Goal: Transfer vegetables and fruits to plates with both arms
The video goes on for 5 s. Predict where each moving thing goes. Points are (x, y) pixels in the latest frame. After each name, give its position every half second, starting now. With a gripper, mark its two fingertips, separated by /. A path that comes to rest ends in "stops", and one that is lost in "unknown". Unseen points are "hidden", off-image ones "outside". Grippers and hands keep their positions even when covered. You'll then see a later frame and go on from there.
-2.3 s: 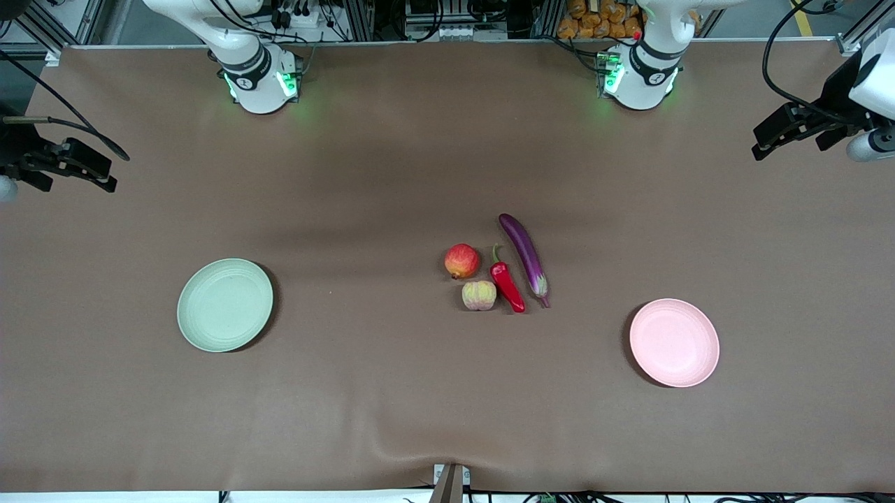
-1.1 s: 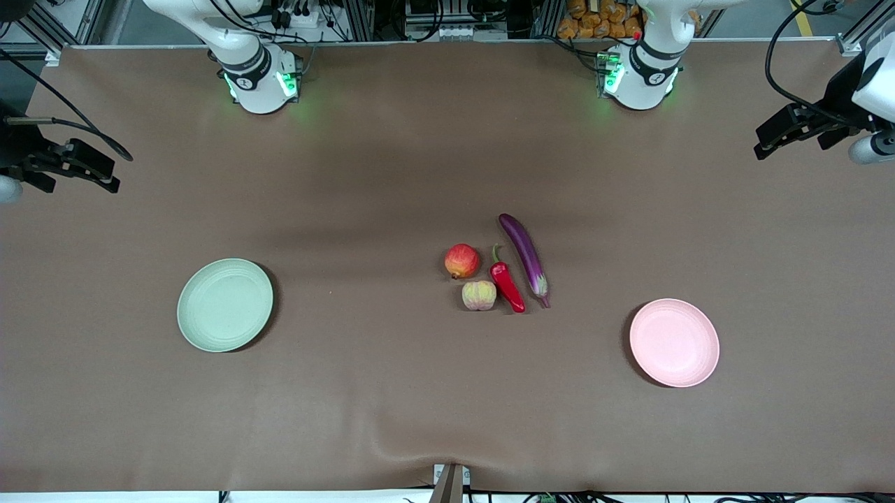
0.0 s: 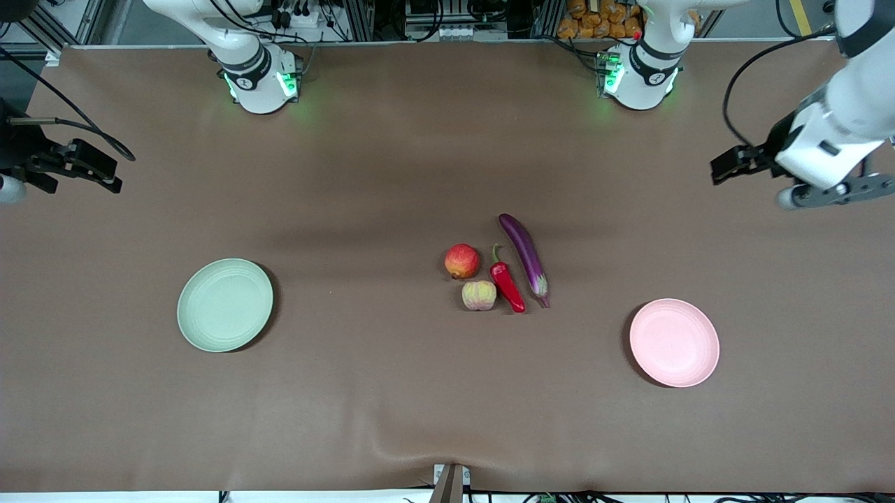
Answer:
purple eggplant: (526, 257) (526, 257) (526, 257) (526, 257) (539, 260) (608, 274) (677, 289) (712, 311) (697, 324) (686, 327) (673, 334)
robot's left gripper: (713, 183)/(766, 175) (643, 216)/(688, 205) (558, 249)/(592, 230) (519, 260)/(547, 240) (516, 255)/(535, 241) (541, 265)/(553, 257) (659, 283)/(673, 277) (705, 306)/(720, 305) (693, 317)/(708, 316) (684, 326)/(723, 322) (591, 318)/(624, 301)
robot's right gripper: (59, 189)/(119, 188) (59, 189)/(119, 188) (59, 189)/(118, 188) (59, 189)/(118, 188) (60, 188)/(119, 188) (60, 188)/(119, 188) (61, 189)/(120, 188) (79, 203)/(136, 202) (104, 230)/(156, 229) (164, 274)/(213, 274) (264, 279)/(304, 293)

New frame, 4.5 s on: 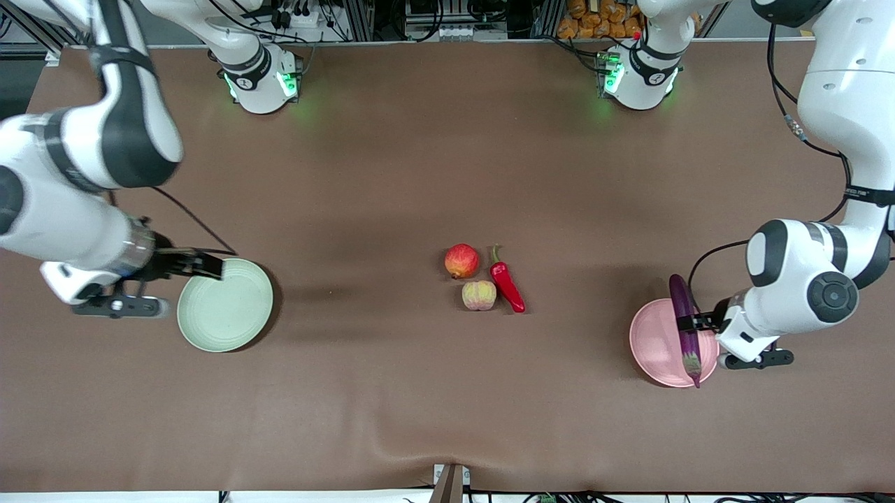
red chili pepper: (508, 285) (508, 285) (508, 285) (507, 285) (508, 287) (550, 300) (603, 316) (650, 324) (668, 325) (656, 336) (652, 341)
red pomegranate: (461, 261) (461, 261) (461, 261) (461, 261) (461, 261) (461, 261) (461, 261) (461, 261) (460, 262) (457, 265) (429, 274)
robot's left gripper: (681, 326)/(720, 322) (585, 317)/(618, 299) (528, 310)/(552, 288) (509, 310)/(530, 289) (516, 307)/(523, 301) (547, 320)/(551, 316) (615, 338)/(618, 335) (663, 349)/(667, 348) (676, 347)/(682, 345) (673, 362)/(702, 349) (711, 360)/(750, 345)
robot's right gripper: (171, 274)/(219, 275) (271, 278)/(311, 293) (328, 275)/(361, 295) (343, 275)/(373, 298) (369, 275)/(395, 301) (404, 269)/(428, 297) (436, 244)/(465, 265) (441, 246)/(470, 265) (446, 247)/(474, 266) (448, 247)/(475, 264) (429, 254)/(454, 272)

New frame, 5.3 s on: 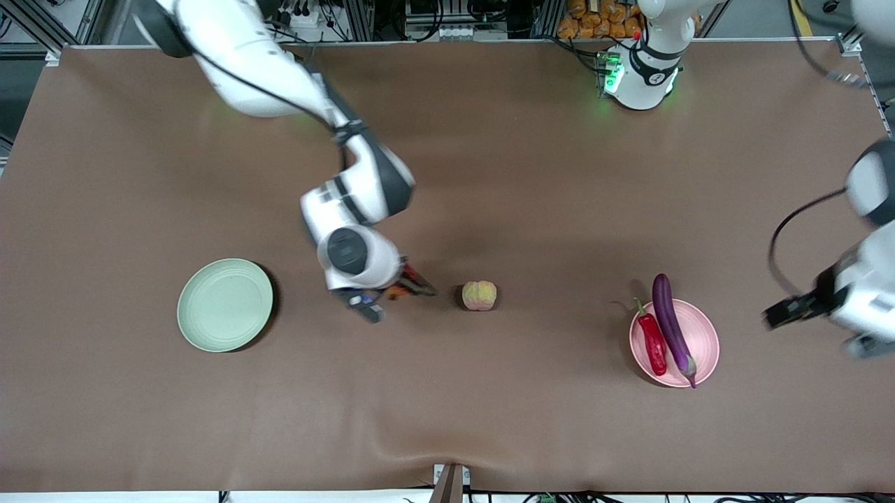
red pomegranate: (400, 282) (281, 282) (232, 284) (231, 278) hidden (231, 278) (231, 278) (231, 278) (231, 278) (231, 278) hidden
pale yellow-green peach: (478, 295) (478, 295) (478, 295) (478, 295) (478, 295) (478, 295) (478, 295) (478, 295) (478, 295) (449, 303) (374, 309)
robot's left gripper: (772, 324)/(821, 311) (800, 247)/(859, 236) (786, 191)/(845, 181) (769, 172)/(828, 164) (772, 161)/(831, 153) (775, 164)/(833, 156) (779, 164)/(838, 156) stops
robot's right gripper: (384, 264)/(410, 283) (271, 272)/(301, 288) (217, 274)/(244, 285) (210, 270)/(242, 282) (255, 269)/(288, 289) (381, 280)/(405, 309) (443, 275)/(464, 304) (458, 284)/(479, 310) (465, 284)/(485, 309) (456, 295)/(472, 319) (355, 298)/(380, 320)

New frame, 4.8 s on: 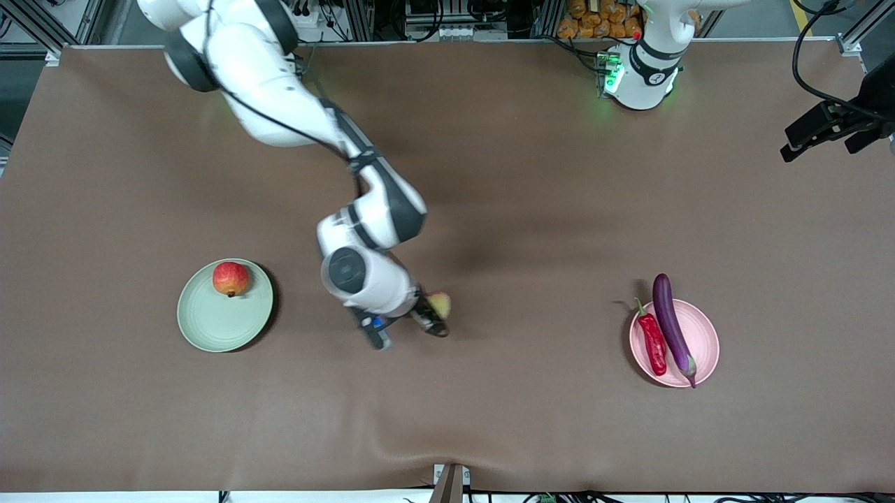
pale yellow-green peach: (434, 307) (316, 310) (239, 312) stops
robot's right gripper: (418, 297)/(438, 322) (296, 306)/(324, 325) (217, 314)/(248, 326) (218, 310)/(252, 322) (192, 310)/(230, 323) (122, 267)/(168, 280) (71, 210)/(134, 210) (57, 201)/(116, 199) (41, 197)/(102, 195) (23, 190)/(87, 189) (20, 189)/(84, 189)

